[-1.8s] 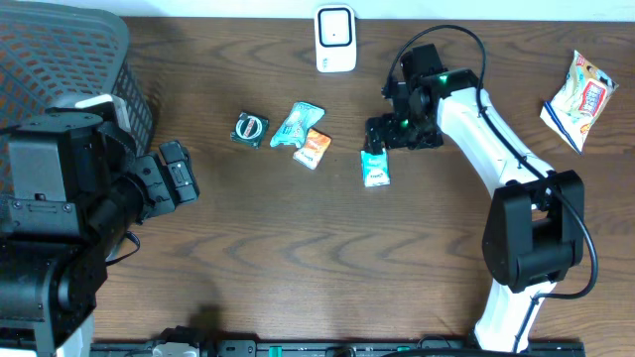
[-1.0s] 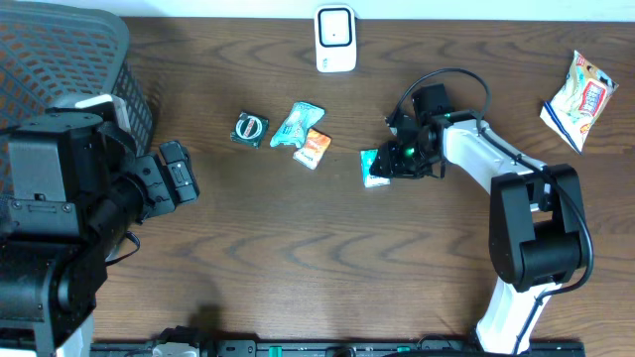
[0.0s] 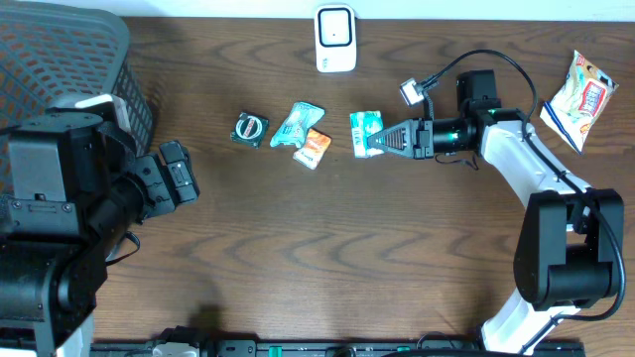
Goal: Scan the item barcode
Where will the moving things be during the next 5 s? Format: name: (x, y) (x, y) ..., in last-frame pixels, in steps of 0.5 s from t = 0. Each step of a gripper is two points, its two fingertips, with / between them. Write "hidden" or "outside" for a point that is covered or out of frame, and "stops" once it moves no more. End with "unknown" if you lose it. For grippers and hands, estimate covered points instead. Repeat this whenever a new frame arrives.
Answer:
small teal tissue pack: (367, 134) (353, 138) (338, 151) (357, 40) hidden hidden hidden (508, 89) (506, 89) (528, 100) (542, 104)
robot's right gripper: (368, 141)/(368, 141) (355, 144)/(355, 144) (341, 158)/(341, 158) (371, 42)/(371, 42) (353, 20)/(353, 20) (395, 26)/(395, 26) (523, 79)/(572, 77) (445, 56)/(473, 67) (473, 48)/(485, 50) (506, 86)/(515, 88) (463, 63)/(479, 68)

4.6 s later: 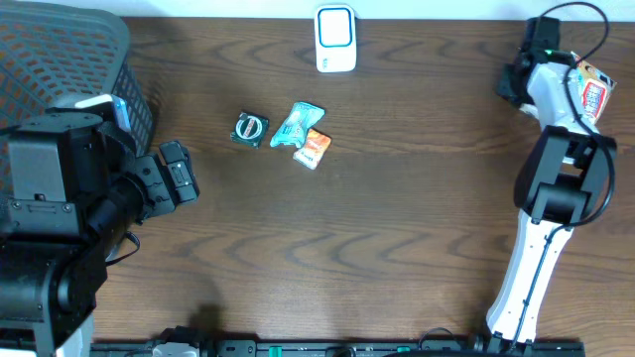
small teal tissue pack: (534, 102) (545, 105) stops
small orange tissue pack: (312, 149) (312, 149) (312, 149) (312, 149) (313, 149) (313, 149) (313, 149) (322, 153) (361, 156) (371, 157) (372, 159)
robot's right gripper: (517, 92)/(527, 95) (428, 70)/(446, 76) (307, 133)/(315, 132) (359, 156)/(361, 155) (318, 134)/(323, 133) (315, 147)/(315, 147) (323, 136)/(323, 136) (304, 149)/(304, 149) (355, 158)/(359, 156) (358, 163)/(376, 157) (357, 145)/(357, 145)

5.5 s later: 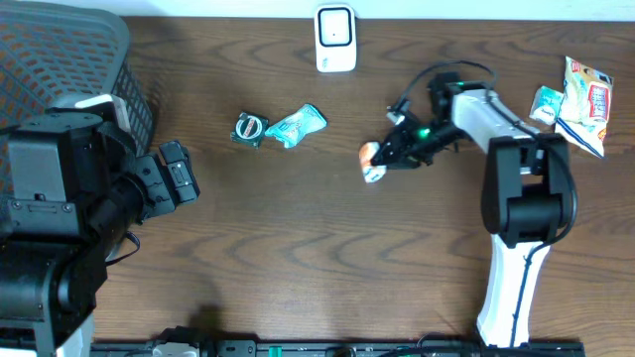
small orange tissue pack: (372, 162) (383, 160) (383, 161) (382, 162) (381, 164) (373, 140) (372, 134) (372, 116) hidden hidden hidden
robot's right gripper: (376, 161)/(384, 165) (395, 149)/(415, 154) (375, 152)/(397, 152) (379, 152)/(396, 151) (383, 163)/(384, 163) (375, 138)/(375, 138) (374, 131)/(374, 131) (361, 141)/(361, 141) (361, 28)/(361, 28) (347, 22)/(347, 22) (438, 19)/(438, 19)

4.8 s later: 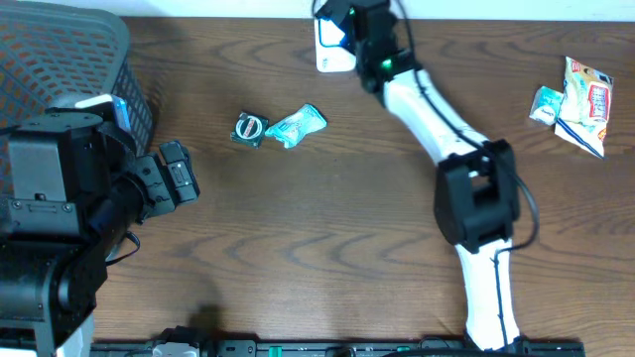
mint green wipes packet: (296, 126) (296, 126) (296, 126) (296, 127) (301, 128) (314, 128) (352, 150) (352, 150) (347, 141) (356, 145) (341, 148)
robot's right gripper: (368, 9)/(368, 9) (532, 66)/(549, 61) (421, 63)/(456, 66) (296, 88)/(337, 92) (286, 119)/(312, 126) (315, 126)/(315, 126) (361, 139)/(386, 136) (340, 151)/(363, 138) (326, 151)/(345, 136) (354, 154)/(355, 153) (333, 150)/(333, 150)

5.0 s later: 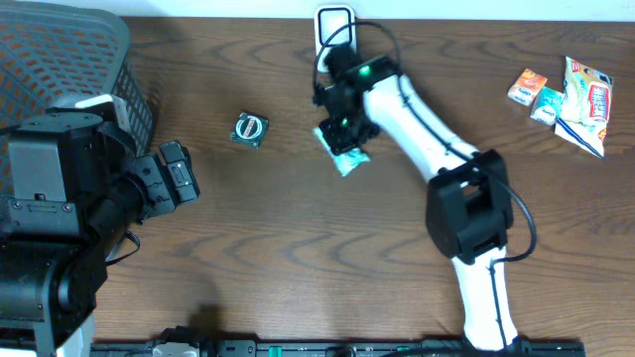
mint green wipes packet: (341, 148) (345, 164) (392, 152) (388, 155) (381, 156) (372, 156) (363, 157) (366, 154) (370, 156) (362, 159) (372, 131)
robot's right gripper: (333, 150)/(333, 150) (346, 164)/(346, 164) (403, 134)/(420, 141) (397, 157)/(402, 157) (375, 146)/(375, 146) (367, 134)/(367, 134) (354, 174)/(354, 174) (395, 154)/(399, 154) (375, 142)/(412, 146) (369, 154)/(378, 155) (378, 134)/(378, 134)

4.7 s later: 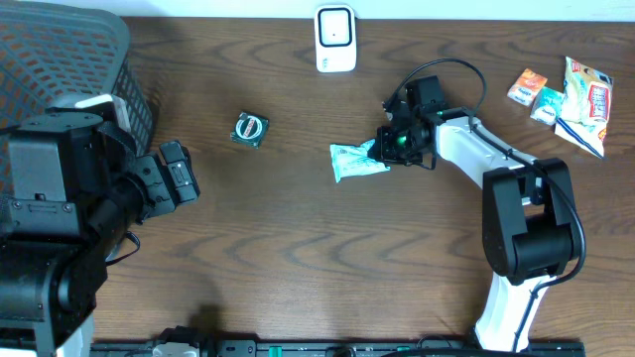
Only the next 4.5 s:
mint green wipes packet: (359, 160) (381, 112) (383, 105) (377, 112) hidden (375, 163) (374, 164) (372, 165) (368, 161) (365, 158)
robot's right gripper: (371, 155)/(371, 155) (397, 100)/(397, 100) (405, 82)/(405, 82) (395, 101)/(395, 101) (429, 120)/(429, 120) (357, 163)/(371, 152) (355, 143)/(401, 133) (351, 171)/(385, 187) (363, 154)/(382, 168) (375, 156)/(381, 160)

